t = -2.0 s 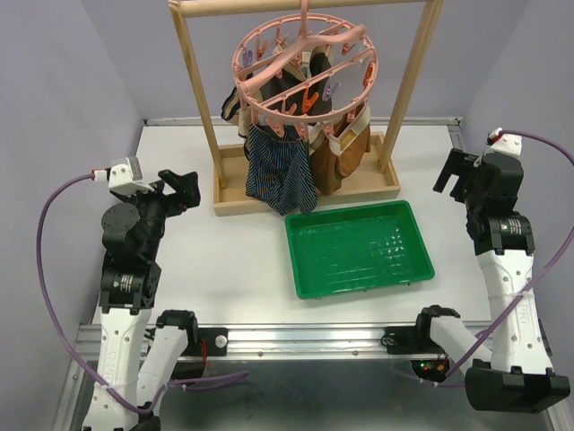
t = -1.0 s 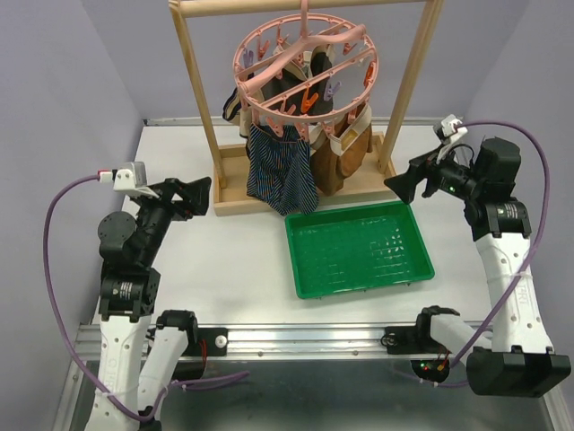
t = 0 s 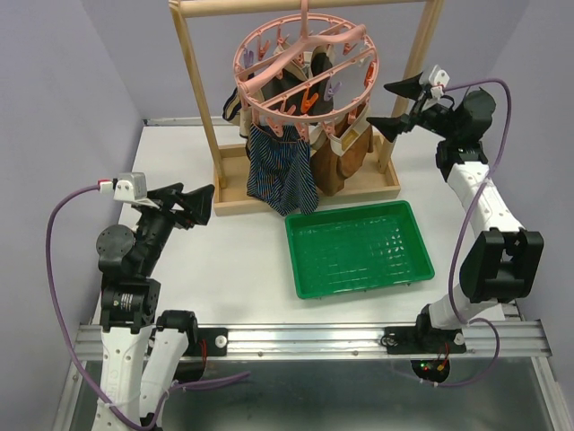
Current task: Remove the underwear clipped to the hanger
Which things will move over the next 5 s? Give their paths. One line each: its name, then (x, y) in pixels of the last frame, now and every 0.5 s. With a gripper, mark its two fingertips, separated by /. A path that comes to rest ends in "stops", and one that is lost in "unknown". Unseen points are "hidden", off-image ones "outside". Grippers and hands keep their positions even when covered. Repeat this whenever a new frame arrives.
brown underwear with cream waistband: (341, 152) (341, 153) (341, 154) (331, 165) (325, 173) (323, 174) (327, 173) stops
robot's left gripper: (183, 183)/(212, 183) (183, 183)/(212, 183) (185, 183)/(213, 183) (200, 182)/(224, 186) (216, 179)/(238, 186) (259, 187)/(279, 194) (286, 189)/(308, 196) (300, 191)/(326, 197) (307, 180)/(335, 182) (313, 156)/(341, 154) (314, 137)/(340, 134)
robot's right gripper: (367, 115)/(384, 85) (357, 107)/(373, 81) (349, 106)/(360, 88) (353, 97)/(359, 87) (355, 107)/(377, 81) (365, 137)/(388, 115) (372, 173)/(398, 155) (375, 196)/(402, 183) (377, 203)/(403, 192) stops

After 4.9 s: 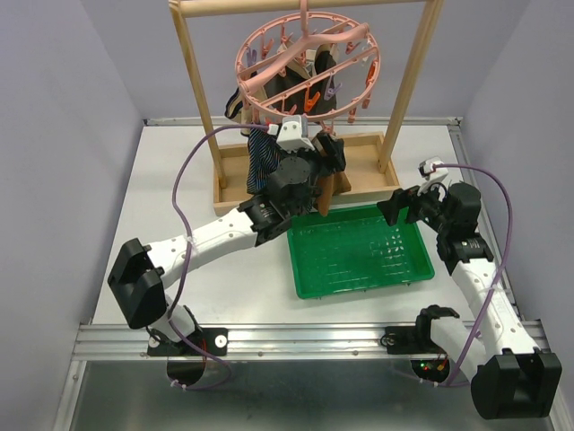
brown underwear with cream waistband: (328, 173) (329, 173) (329, 177) (331, 191) stops
black underwear with cream waistband: (301, 84) (301, 84) (301, 84) (309, 88) (316, 94) (314, 92) (313, 91) (306, 88) stops
robot's left gripper: (314, 142)/(341, 138) (316, 123)/(339, 120) (317, 118)/(332, 116) (316, 115)/(336, 113) (303, 119)/(334, 119) (286, 152)/(318, 156) (267, 170)/(298, 176) (246, 195)/(275, 198) (221, 204)/(250, 203) (214, 212)/(242, 209) (213, 214)/(240, 210)
robot's right gripper: (377, 202)/(403, 191) (377, 201)/(404, 191) (377, 201)/(403, 191) (377, 201)/(403, 191) (374, 205)/(399, 190) (369, 215)/(390, 194) (366, 227)/(382, 201) (360, 228)/(373, 208) (342, 193)/(360, 187) (325, 197)/(347, 193) (335, 187)/(335, 187)

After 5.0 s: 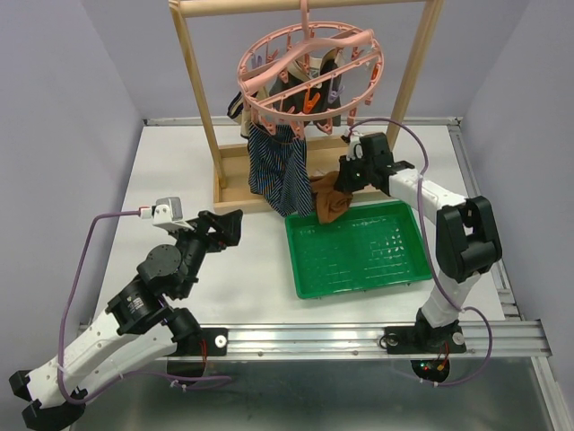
brown underwear with cream waistband: (332, 194) (338, 190) (348, 209) (364, 232) (370, 245) stops
robot's left gripper: (213, 214)/(240, 210) (212, 215)/(240, 210) (215, 213)/(243, 208) (217, 212)/(245, 208) (219, 210)/(248, 206) (236, 199)/(265, 196) (249, 189)/(278, 188) (247, 165)/(274, 166) (269, 149)/(288, 151) (283, 134)/(302, 136) (285, 124)/(306, 128)
robot's right gripper: (335, 187)/(335, 187) (345, 185)/(345, 185) (358, 205)/(359, 204) (374, 230)/(375, 229) (378, 242)/(379, 242) (371, 262)/(385, 239) (374, 237)/(393, 215) (366, 236)/(382, 215) (369, 240)/(385, 220) stops

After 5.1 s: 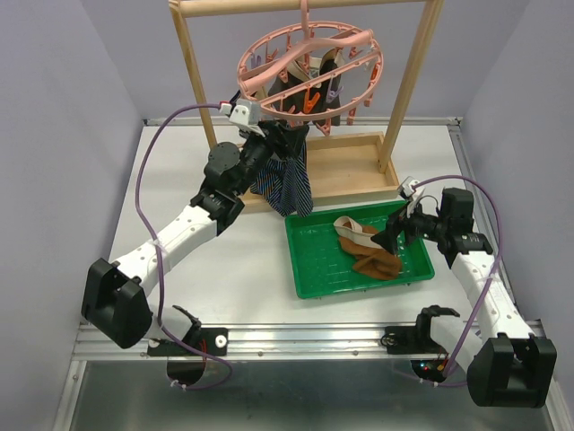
navy striped underwear: (279, 170) (282, 170) (279, 172) (267, 179) stops
black underwear with cream waistband: (307, 90) (307, 90) (305, 88) (321, 90) (311, 95) (312, 91) stops
robot's left gripper: (286, 119)/(307, 124) (292, 119)/(311, 124) (299, 120)/(304, 121) (293, 119)/(308, 123) (275, 129)/(300, 135) (243, 153)/(271, 159) (212, 145)/(238, 151) (231, 136)/(251, 146) (218, 169)/(241, 176) (180, 184)/(209, 187) (167, 202)/(198, 201)
robot's right gripper: (370, 237)/(387, 217) (371, 237)/(387, 217) (371, 236)/(387, 217) (371, 236)/(387, 217) (371, 236)/(388, 216) (371, 236)/(388, 217) (371, 237)/(388, 218) (369, 239)/(385, 220) (358, 250)/(367, 224) (301, 233)/(308, 203) (263, 179)/(286, 160)

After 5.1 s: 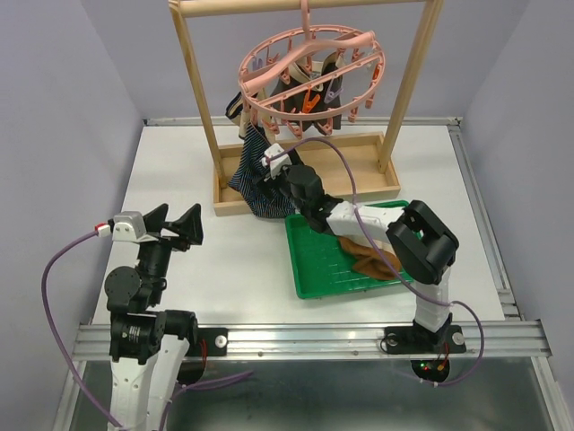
navy striped underwear: (264, 179) (266, 183) (292, 190) (305, 190) (304, 191) (305, 192) (304, 193) (303, 193) (308, 203) (313, 217) (314, 216)
cream underwear with navy trim: (251, 122) (252, 127) (247, 136) (257, 145) (259, 145) (257, 145) (255, 144) stops
black underwear with cream waistband: (309, 91) (307, 90) (294, 96) (286, 95) (283, 95) (287, 94) stops
robot's left gripper: (166, 203)/(197, 202) (169, 206)/(200, 207) (202, 179)/(226, 185) (244, 140)/(261, 144) (268, 130)/(286, 133) (275, 123)/(294, 130) (276, 116)/(293, 123) (282, 115)/(293, 118) (286, 113)/(291, 115) (275, 116)/(292, 122) (258, 134)/(279, 143)
robot's right gripper: (262, 177)/(284, 160) (268, 192)/(268, 192) (303, 194)/(303, 194) (312, 193)/(312, 193) (311, 193)/(311, 193) (311, 195)/(311, 195) (310, 195)/(310, 195) (310, 194)/(310, 194) (310, 195)/(310, 195) (311, 196)/(311, 196) (315, 193)/(315, 193)

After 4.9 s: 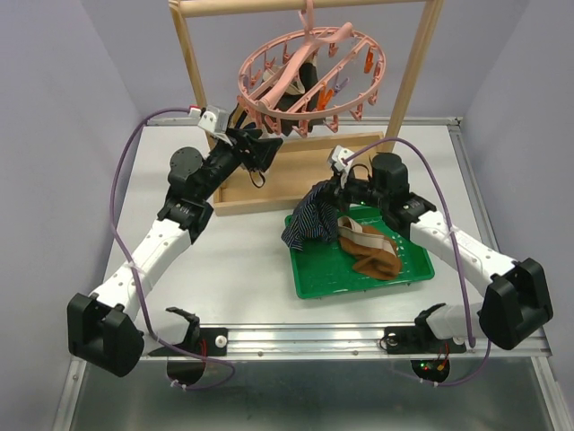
navy striped underwear: (312, 215) (322, 221) (339, 240) (344, 244) stops
black underwear with cream waistband: (291, 93) (291, 93) (291, 93) (291, 93) (291, 93) (291, 93) (291, 93) (291, 93) (291, 93) (294, 94) (304, 94)
robot's left gripper: (261, 130)/(281, 138) (234, 155)/(259, 164) (210, 187)/(240, 189) (213, 190)/(240, 185) (235, 176)/(260, 173) (249, 156)/(273, 157) (241, 142)/(267, 149) (235, 122)/(259, 133) (246, 112)/(265, 123) (250, 102)/(265, 110) (254, 105)/(262, 110)
robot's right gripper: (313, 194)/(313, 194) (329, 200)/(329, 200) (355, 239)/(356, 239) (368, 267)/(378, 237) (383, 257)/(399, 228) (371, 247)/(389, 217) (359, 253)/(372, 221) (347, 256)/(360, 226) (347, 255)/(361, 226) (349, 251)/(364, 222) (350, 250)/(365, 222)

